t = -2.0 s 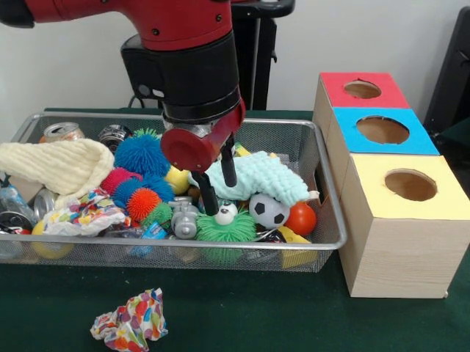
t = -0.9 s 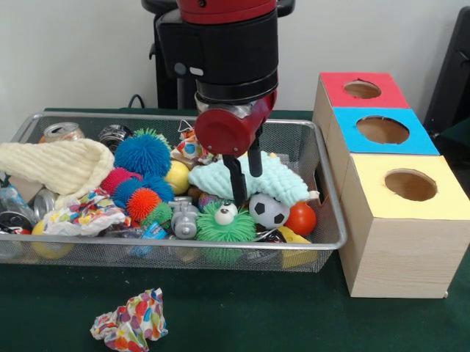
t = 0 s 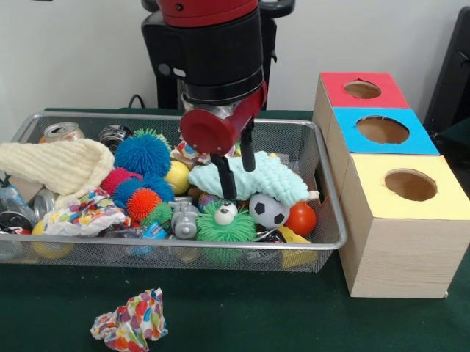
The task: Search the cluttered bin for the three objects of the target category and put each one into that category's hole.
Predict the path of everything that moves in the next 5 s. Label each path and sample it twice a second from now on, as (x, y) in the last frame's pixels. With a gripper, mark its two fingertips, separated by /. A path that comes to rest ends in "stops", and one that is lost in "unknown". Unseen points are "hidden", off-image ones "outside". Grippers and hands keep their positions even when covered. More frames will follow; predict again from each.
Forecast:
gripper: (251, 175)/(239, 197) (218, 177)/(203, 198) (189, 182)/(167, 200) (174, 192)/(147, 208) (172, 201)/(144, 214) (173, 205)/(144, 217) (162, 202)/(132, 214) (148, 200)/(117, 212) (159, 202)/(129, 215) (185, 197)/(159, 210) (220, 192)/(197, 207)

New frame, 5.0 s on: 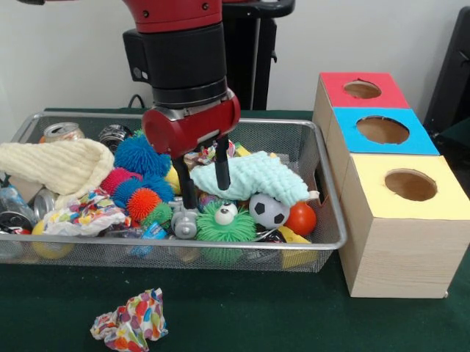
gripper: (219, 192)/(196, 207) (226, 194)/(202, 210) (204, 198)/(179, 214) (195, 194)/(171, 210) (190, 192)/(170, 208) (200, 190)/(187, 208) (205, 187)/(196, 206) (205, 184)/(194, 203) (197, 184)/(184, 203) (174, 187)/(160, 207) (160, 190)/(143, 211)

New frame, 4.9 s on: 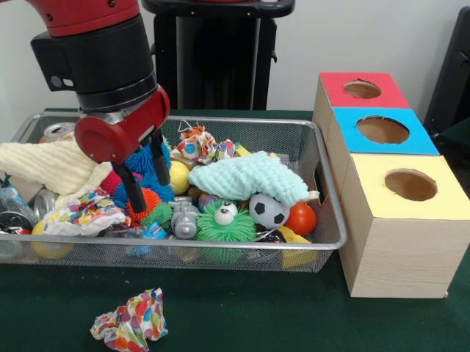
gripper: (164, 189)/(148, 210) (149, 195)/(132, 215) (157, 209)/(143, 229) (169, 223)/(157, 244) (175, 226)/(165, 247) (170, 223)/(158, 244) (158, 215)/(144, 234) (159, 207)/(146, 225) (161, 205)/(148, 223) (166, 209)/(154, 227) (188, 224)/(179, 242)

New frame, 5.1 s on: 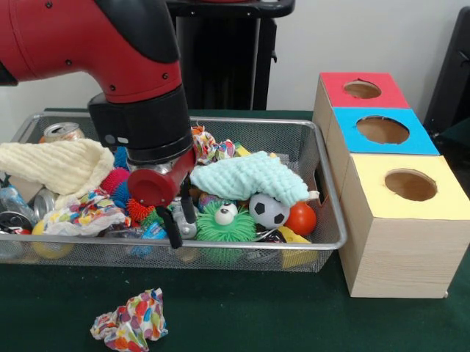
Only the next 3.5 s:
gripper: (192, 226)/(183, 245) (204, 231)/(196, 250) (183, 220)/(171, 238) (154, 194)/(140, 211) (142, 174)/(127, 189) (140, 163)/(126, 178) (129, 165)/(114, 180) (113, 168)/(97, 182)

